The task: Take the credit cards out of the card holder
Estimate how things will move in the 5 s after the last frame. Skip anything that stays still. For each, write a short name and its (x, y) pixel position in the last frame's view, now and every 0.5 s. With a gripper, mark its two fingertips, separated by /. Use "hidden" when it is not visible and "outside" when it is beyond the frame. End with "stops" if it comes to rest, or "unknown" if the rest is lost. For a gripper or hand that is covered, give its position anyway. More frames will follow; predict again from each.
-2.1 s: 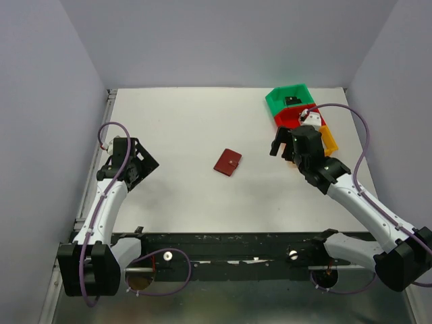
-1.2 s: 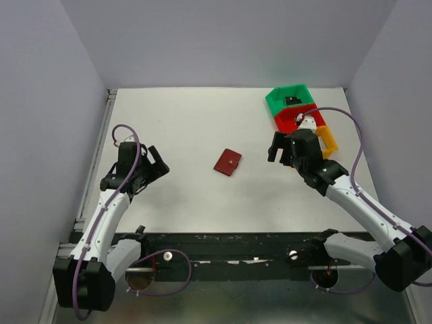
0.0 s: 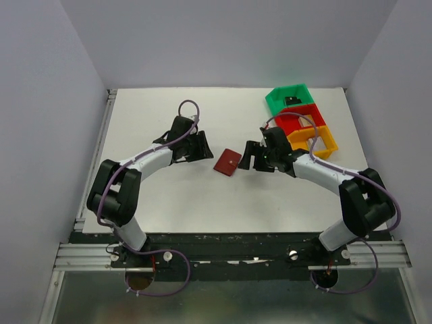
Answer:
red card holder: (227, 162) (227, 162) (227, 162) (227, 162) (226, 162) (226, 161) (236, 156) (237, 159) (232, 158) (226, 158) (224, 162)
robot's left gripper: (204, 157)/(212, 155) (207, 156)/(215, 154) (209, 158)/(216, 156) (210, 158)/(217, 157) (212, 159)/(219, 158) (213, 161)/(220, 160) (195, 150)/(209, 145) (191, 153)/(205, 147) (208, 143)/(215, 145) (213, 148)/(216, 154) (219, 151)/(219, 157)
robot's right gripper: (239, 166)/(255, 168) (238, 161)/(247, 164) (235, 155)/(240, 157) (234, 155)/(240, 158) (234, 157)/(238, 160) (233, 157)/(233, 157) (241, 149)/(241, 149) (241, 153)/(241, 153) (234, 154)/(234, 154) stops

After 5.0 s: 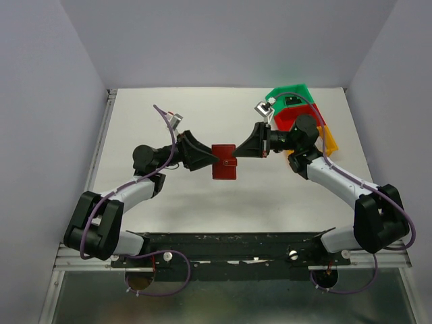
red card holder: (224, 162) (223, 162) (223, 161) (224, 153) (217, 153) (221, 154) (223, 155) stops
robot's left gripper: (219, 151)/(219, 157) (219, 153)/(219, 156) (219, 155)/(219, 155) (225, 143)/(225, 143) (216, 145)/(216, 145) (218, 146)/(218, 146) (219, 147)/(219, 147) stops
robot's right gripper: (233, 153)/(233, 153) (232, 155)/(232, 155) (232, 156)/(232, 155) (237, 144)/(247, 140) (239, 148)/(253, 142) (225, 154)/(239, 146) (223, 154)/(235, 148) (225, 152)/(233, 147) (226, 152)/(228, 151) stops

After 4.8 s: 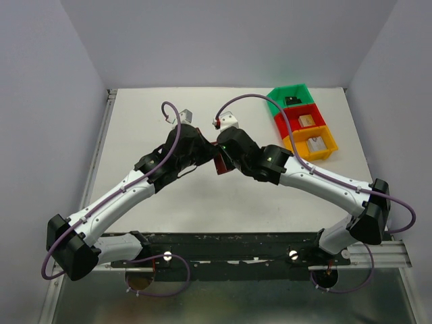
red card holder: (223, 157) (223, 157) (221, 157) (213, 159) (215, 157) (220, 156) (220, 156) (225, 158) (226, 159) stops
robot's left gripper: (219, 150)/(219, 150) (218, 150)/(218, 150) (217, 149)/(217, 149) (214, 150)/(214, 150) (208, 140)/(208, 140) (215, 147)/(215, 147) (215, 146)/(215, 146) (220, 148)/(220, 148) (220, 148)/(220, 148) (221, 150)/(221, 150) (222, 151)/(222, 151)
robot's right gripper: (227, 153)/(227, 153) (227, 153)/(227, 153) (235, 153)/(235, 153) (248, 151)/(250, 150) (239, 154)/(255, 146) (233, 154)/(242, 147) (236, 157)/(243, 151) (240, 155)/(249, 150) (254, 152)/(266, 144) (247, 155)/(254, 145) (242, 157)/(249, 149)

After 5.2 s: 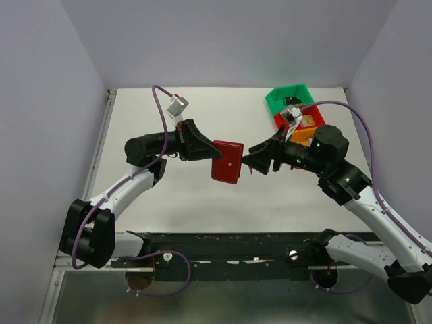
red card holder: (227, 162) (232, 165) (236, 164) (240, 160) (248, 161) (247, 164) (243, 163) (239, 164) (236, 165) (228, 168) (223, 169)
robot's left gripper: (222, 151)/(222, 151) (227, 153)/(227, 153) (231, 153)/(231, 153) (229, 144)/(230, 146) (205, 145)/(212, 145) (229, 144)/(238, 152) (231, 156)/(242, 163) (232, 158)/(241, 164) (226, 161)/(235, 167) (217, 164)/(225, 170) (210, 167)/(219, 176)
robot's right gripper: (241, 158)/(249, 150) (236, 161)/(241, 153) (236, 161)/(236, 159) (241, 157)/(241, 157) (251, 159)/(251, 159) (249, 162)/(249, 162) (248, 161)/(248, 161) (248, 162)/(248, 162) (246, 163)/(246, 163) (238, 167)/(238, 167) (233, 168)/(233, 168)

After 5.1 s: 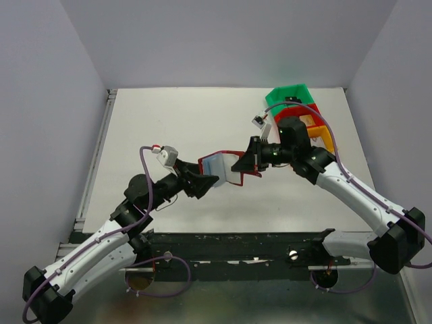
robot's left gripper: (209, 167)/(218, 176) (208, 169)/(211, 172) (209, 169)/(209, 169) (207, 166)/(207, 166) (208, 166)/(208, 166) stops

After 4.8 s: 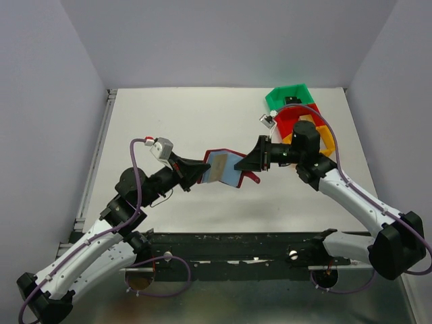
red card holder: (223, 168) (223, 172) (224, 174) (220, 181) (219, 187) (222, 189) (223, 191) stops
robot's left gripper: (210, 164)/(210, 164) (206, 167)/(206, 167) (171, 164)/(184, 165) (176, 171)/(188, 172) (180, 172)/(193, 173) (180, 171)/(193, 173) (185, 172)/(198, 174) (197, 176)/(203, 176) (200, 178)/(205, 178) (202, 176)/(207, 176) (206, 179)/(206, 179)
robot's right gripper: (235, 167)/(236, 166) (235, 169)/(235, 169) (232, 170)/(232, 170) (227, 177)/(227, 177) (228, 183)/(229, 184) (235, 182)/(243, 183) (234, 162)/(239, 161) (226, 196)/(229, 196) (233, 191)/(235, 191) (233, 183)/(239, 182) (221, 182)/(226, 183)

